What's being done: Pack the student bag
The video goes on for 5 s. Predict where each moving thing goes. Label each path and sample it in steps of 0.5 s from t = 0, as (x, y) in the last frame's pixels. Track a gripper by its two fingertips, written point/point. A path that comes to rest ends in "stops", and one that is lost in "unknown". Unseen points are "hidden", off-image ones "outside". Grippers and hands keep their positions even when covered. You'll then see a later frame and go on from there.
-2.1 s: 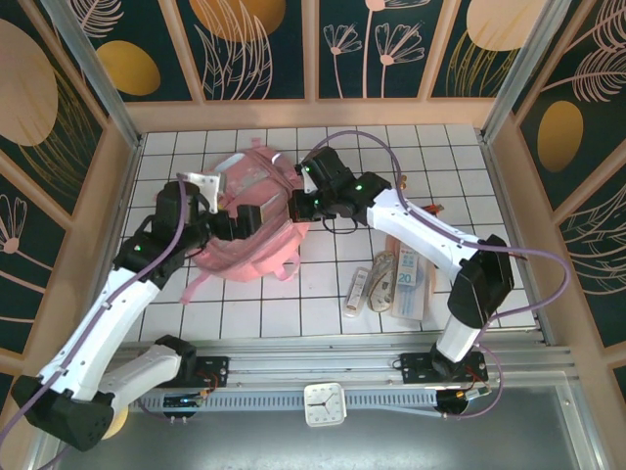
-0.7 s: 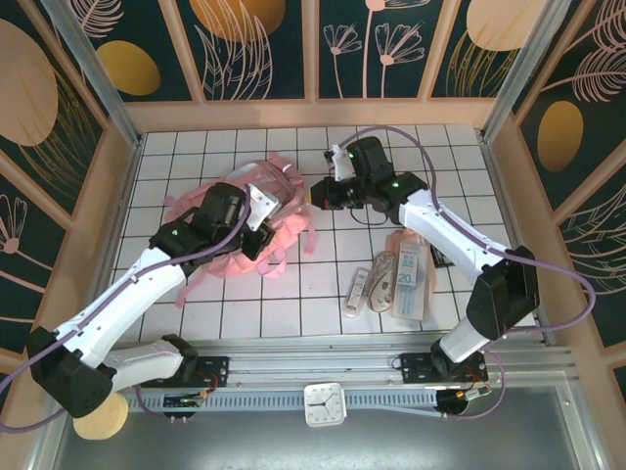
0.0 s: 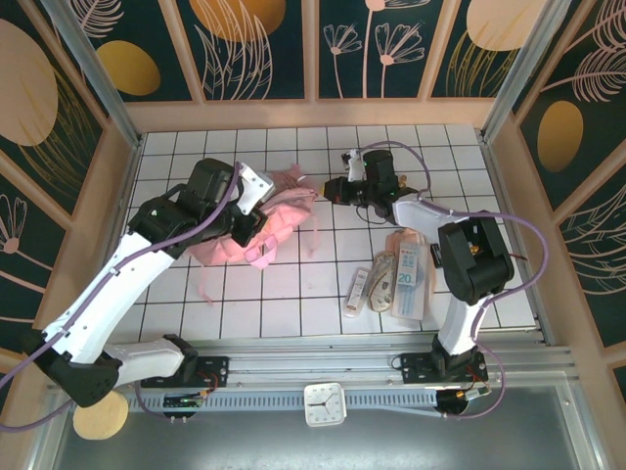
pink backpack: (246, 215) (261, 247) (261, 247) (261, 247) (261, 246) (261, 242) (274, 240) (285, 226) (284, 224) (284, 220) (288, 214)
robot's left gripper: (260, 215)/(261, 216) (245, 210)/(276, 227) (250, 220)/(283, 228) (241, 229)/(274, 234) (232, 247)/(264, 250) (233, 248)/(265, 251) (243, 238)/(272, 243) (265, 220)/(278, 221) (262, 233)/(291, 249) (257, 236)/(275, 263) (278, 241)/(278, 241)
robot's right gripper: (323, 191)/(324, 191) (339, 202)/(350, 206) (313, 213)/(323, 211) (318, 217)/(324, 207) (310, 220)/(314, 207) (311, 215)/(311, 214) (328, 223)/(328, 222) (341, 233)/(341, 232) (332, 237)/(333, 236) (332, 234)/(332, 234) (337, 226)/(337, 225)

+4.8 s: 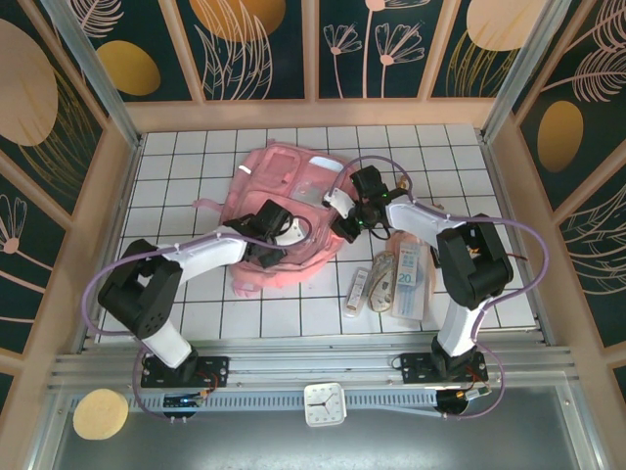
pink backpack: (286, 214) (292, 212) (288, 211) (284, 210) (288, 208) (292, 206) (297, 205) (287, 210) stops
robot's left gripper: (273, 246)/(274, 248) (280, 228)/(281, 228) (286, 209)/(286, 209) (276, 203)/(277, 203) (278, 211)/(278, 211) (292, 208)/(292, 208) (291, 195)/(291, 195) (296, 200)/(326, 191) (309, 182)/(323, 183) (303, 175)/(325, 174) (298, 186)/(327, 187)
robot's right gripper: (333, 230)/(333, 229) (341, 219)/(341, 218) (331, 234)/(331, 233) (317, 211)/(318, 210) (312, 222)/(313, 222) (308, 227)/(309, 227) (320, 212)/(321, 212) (340, 201)/(341, 201) (340, 198)/(340, 198) (336, 209)/(336, 208) (342, 219)/(342, 218)

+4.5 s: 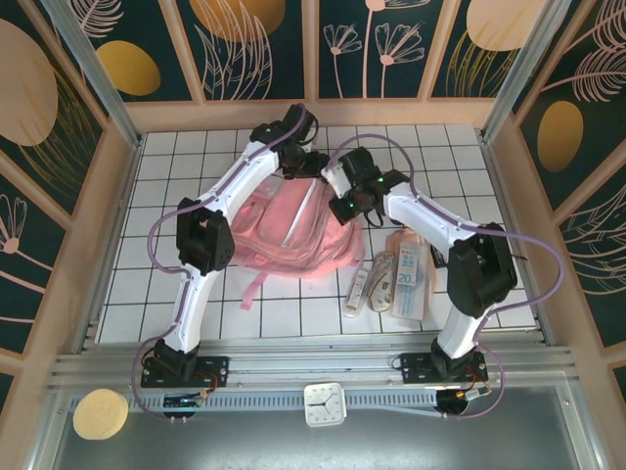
pink backpack: (286, 211) (287, 213) (289, 214) (292, 214) (294, 212) (292, 213) (281, 213) (270, 210) stops
robot's left gripper: (303, 175)/(324, 174) (298, 186)/(327, 187) (315, 197)/(337, 204) (326, 197)/(327, 197) (328, 191)/(328, 191) (330, 175)/(330, 175) (329, 166)/(330, 166) (290, 157)/(323, 156) (299, 192)/(331, 203) (287, 217)/(311, 233) (290, 216)/(317, 235)
robot's right gripper: (336, 210)/(336, 209) (342, 219)/(343, 218) (346, 213)/(347, 213) (347, 210)/(347, 209) (351, 214)/(352, 214) (336, 245)/(336, 244) (271, 258)/(271, 258) (294, 234)/(323, 218) (342, 201)/(372, 204) stops

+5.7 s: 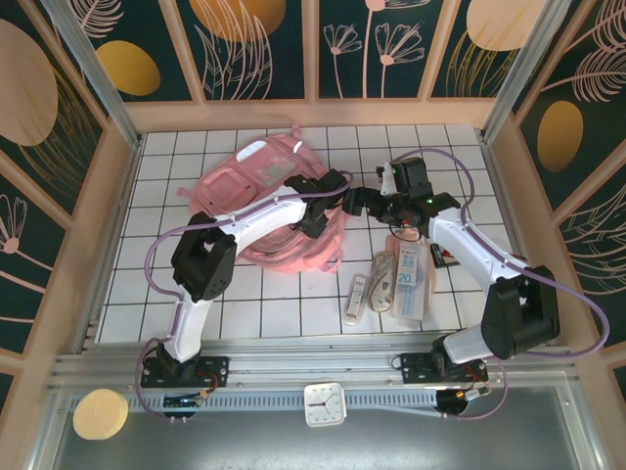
pink backpack: (270, 206) (269, 200) (271, 205) (273, 211) (274, 214) (275, 219) stops
robot's left gripper: (299, 221)/(308, 227) (299, 203)/(299, 204) (294, 204)/(295, 204) (287, 209)/(295, 211) (281, 202)/(282, 202) (251, 193)/(251, 193) (263, 204)/(264, 204) (268, 205)/(269, 205) stops
robot's right gripper: (345, 205)/(372, 212) (336, 203)/(362, 211) (330, 204)/(332, 204) (331, 214)/(332, 214) (333, 218)/(334, 219) (358, 204)/(376, 210) (403, 262)/(435, 279) (408, 274)/(433, 296) (397, 264)/(420, 289) (397, 294)/(416, 318) (404, 300)/(404, 300)

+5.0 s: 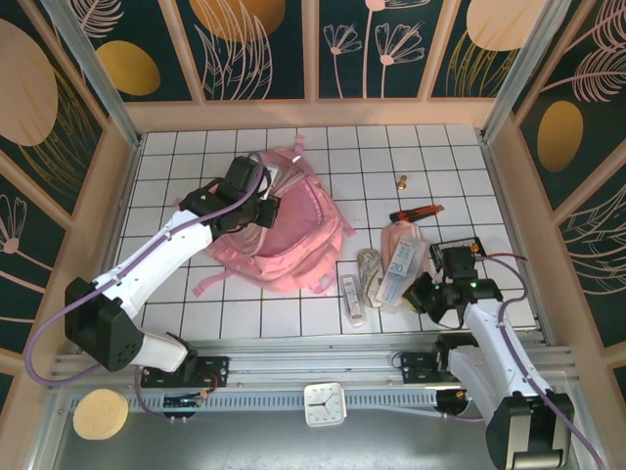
clear plastic case with blue label: (402, 270) (399, 235) (315, 191) (304, 204) (292, 216) (288, 221) stops
peach fabric pencil pouch: (404, 263) (405, 262) (406, 263) (406, 263) (406, 263) (406, 263) (406, 263) (405, 262) (405, 261) (394, 195) (336, 202)
robot's right gripper: (404, 299)/(404, 300) (402, 235)/(402, 235) (320, 209)/(320, 210) (278, 226)/(279, 227) (269, 233)/(282, 243) (319, 218)/(328, 224) (379, 205)/(403, 223) (407, 255)/(437, 273) (419, 268)/(426, 272) (407, 195)/(408, 195) (351, 202)/(351, 202)

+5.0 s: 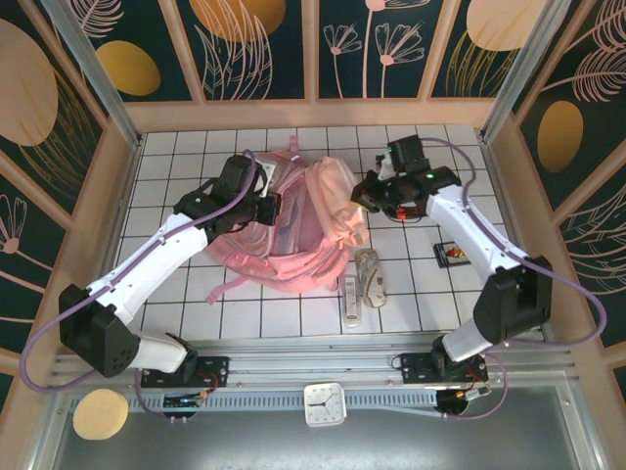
pink backpack: (279, 224) (279, 224) (280, 224) (279, 223) (278, 222) (276, 221) (276, 220) (276, 218) (276, 216) (276, 214) (275, 210)
peach fabric pencil pouch: (336, 202) (308, 223) (302, 216) hidden hidden hidden hidden hidden hidden hidden hidden
robot's left gripper: (275, 203)/(275, 203) (270, 200)/(271, 200) (275, 202)/(275, 202) (289, 204)/(289, 204) (279, 195)/(302, 197) (251, 234)/(283, 226) (240, 273)/(260, 255) (257, 262)/(265, 253) (258, 266)/(267, 257) (255, 270)/(269, 256) (250, 263)/(265, 250)
robot's right gripper: (352, 201)/(352, 201) (319, 225)/(319, 225) (310, 213)/(310, 213) (290, 207)/(296, 213) (313, 193)/(332, 208) (305, 231)/(330, 240) (277, 247)/(304, 251) (280, 246)/(307, 250) (283, 249)/(310, 253) (282, 249)/(309, 253) (314, 241)/(339, 249)

